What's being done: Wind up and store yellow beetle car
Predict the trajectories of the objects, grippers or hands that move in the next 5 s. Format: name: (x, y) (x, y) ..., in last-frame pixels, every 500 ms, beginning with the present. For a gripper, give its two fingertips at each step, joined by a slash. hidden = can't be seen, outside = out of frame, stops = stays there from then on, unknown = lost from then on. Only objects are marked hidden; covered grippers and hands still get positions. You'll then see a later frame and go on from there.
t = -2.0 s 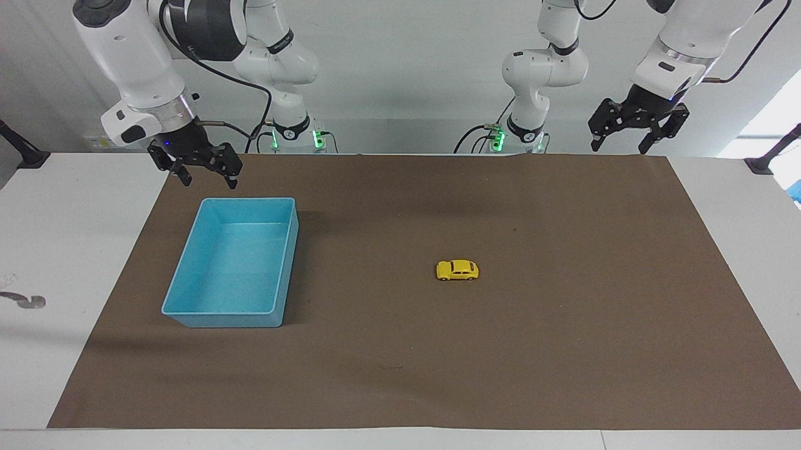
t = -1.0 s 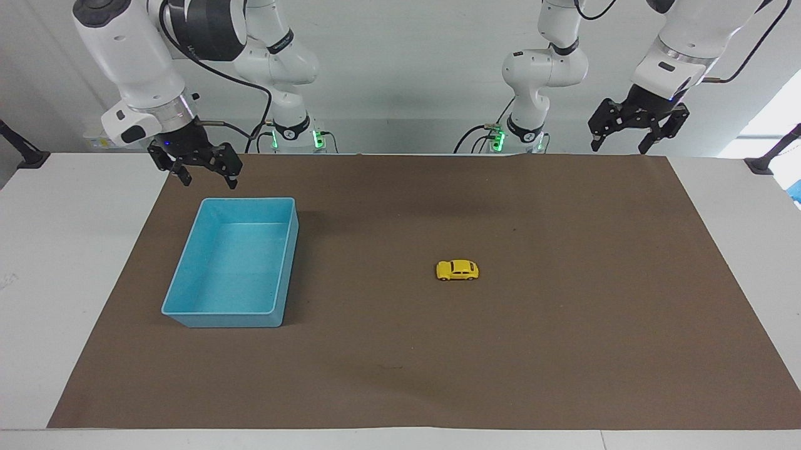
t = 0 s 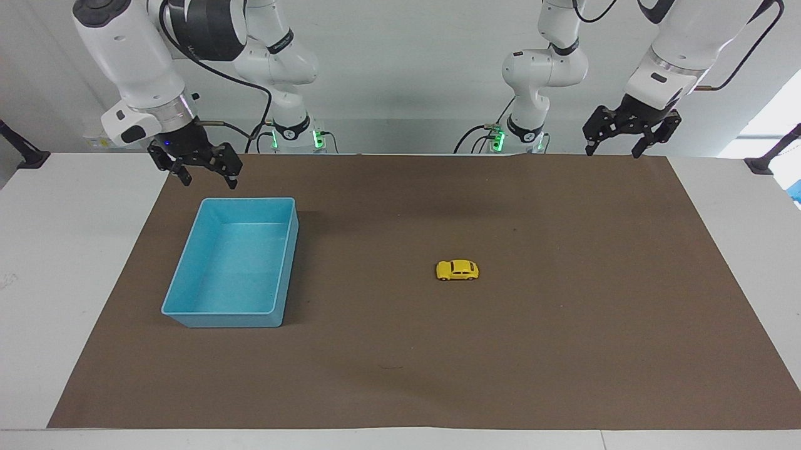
yellow beetle toy car: (457, 270) (457, 270) (457, 270) (457, 270) (457, 270) (457, 270) (457, 270) (457, 270) (457, 270) (449, 264) (443, 259)
robot's left gripper: (588, 158)/(629, 155) (578, 172)/(610, 158) (565, 189)/(581, 164) (537, 204)/(538, 175) (500, 228)/(492, 198) (473, 254)/(465, 224) (465, 268)/(456, 239) (465, 278)/(456, 249) (464, 280)/(458, 261) (456, 273)/(454, 259) (448, 269)/(446, 255)

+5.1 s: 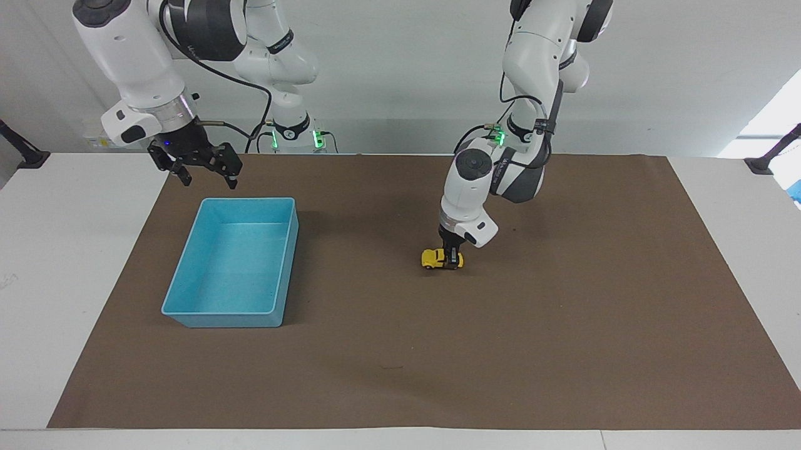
yellow beetle toy car: (442, 259) (459, 260) (472, 261) (491, 264) (437, 262) (358, 261) (318, 263) stops
robot's left gripper: (449, 269)/(447, 255) (467, 270)/(465, 256) (497, 273)/(494, 259) (500, 275)/(497, 257) (506, 276)/(500, 247) (510, 279)/(502, 249) (514, 280)/(507, 250) (525, 267)/(528, 238) (549, 251)/(563, 227) (565, 227)/(598, 216) (584, 207)/(625, 208)
robot's right gripper: (189, 182)/(232, 185) (189, 182)/(232, 185) (189, 182)/(232, 185) (189, 182)/(232, 185) (189, 182)/(232, 185) (189, 182)/(232, 185) (189, 182)/(232, 185) (190, 182)/(232, 186) (218, 179)/(254, 191) (246, 181)/(272, 202) (276, 193)/(289, 220)

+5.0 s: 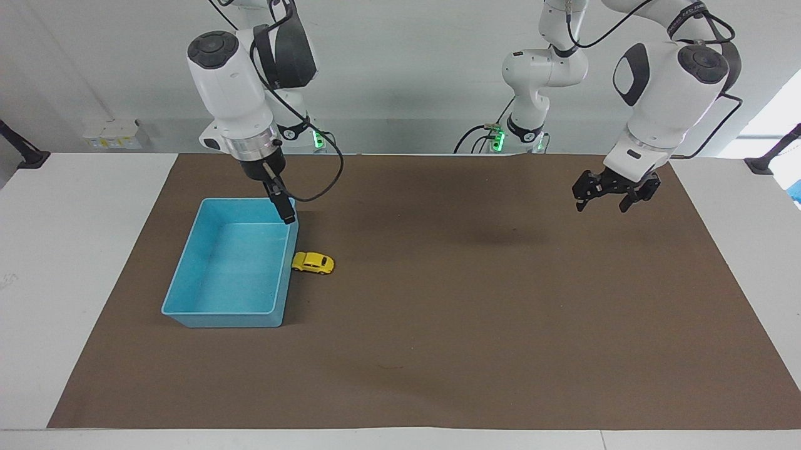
yellow beetle toy car: (313, 262) (313, 262) (313, 262) (313, 262) (313, 262) (313, 262) (313, 262) (313, 262) (313, 261) (320, 256) (331, 245)
robot's left gripper: (585, 207)/(625, 208) (600, 180)/(644, 182) (608, 162)/(654, 163) (609, 155)/(656, 157) (607, 153)/(653, 155) stops
robot's right gripper: (277, 193)/(289, 221) (287, 205)/(292, 235) (299, 214)/(299, 244) (311, 226)/(309, 256) (315, 236)/(311, 265) (324, 244)/(322, 271) (323, 245)/(321, 272) (322, 245)/(320, 272) (326, 253)/(325, 268) (330, 249)/(330, 264) (345, 239)/(348, 254)

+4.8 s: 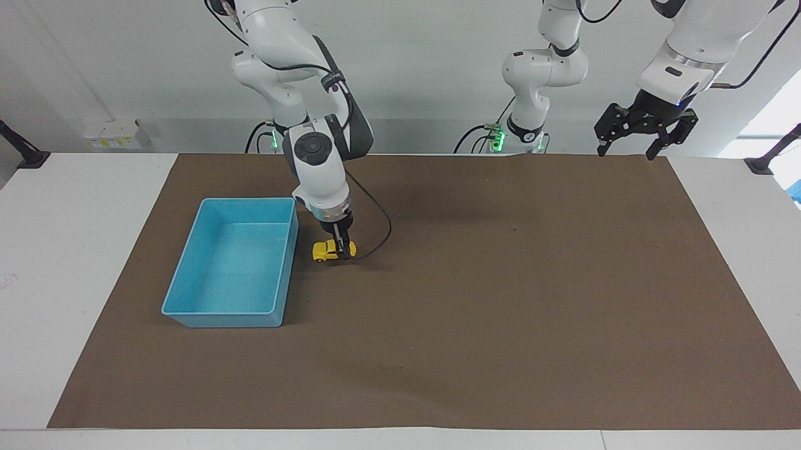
yellow beetle toy car: (334, 250) (326, 238) (312, 238) (291, 240) (249, 238) (233, 236) (238, 239) (250, 250) (258, 256) stops
robot's right gripper: (342, 244)/(343, 259) (340, 229)/(344, 244) (322, 225)/(331, 239) (287, 227)/(300, 238) (244, 226)/(261, 233) (223, 221)/(242, 222) (236, 229)/(255, 230) (247, 241)/(264, 242) (250, 244)/(268, 244) (237, 244)/(271, 243) (220, 232)/(258, 232)

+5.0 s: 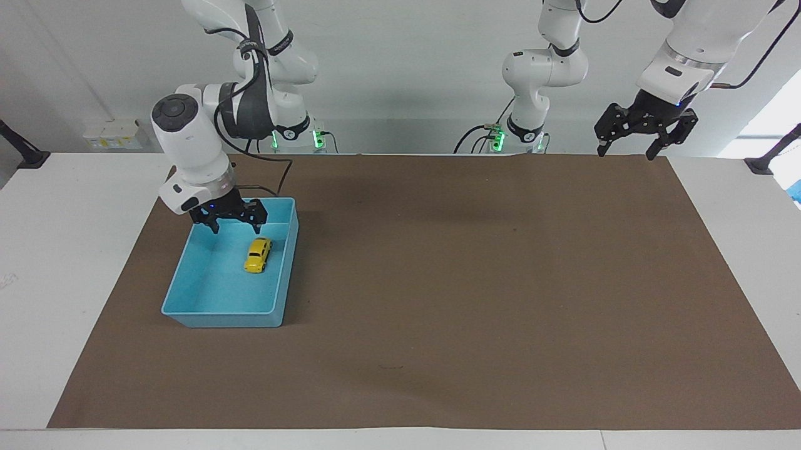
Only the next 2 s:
robot's right gripper: (220, 232)/(258, 232) (202, 216)/(243, 218) (190, 192)/(233, 195) (185, 175)/(230, 178) (186, 176)/(231, 178)

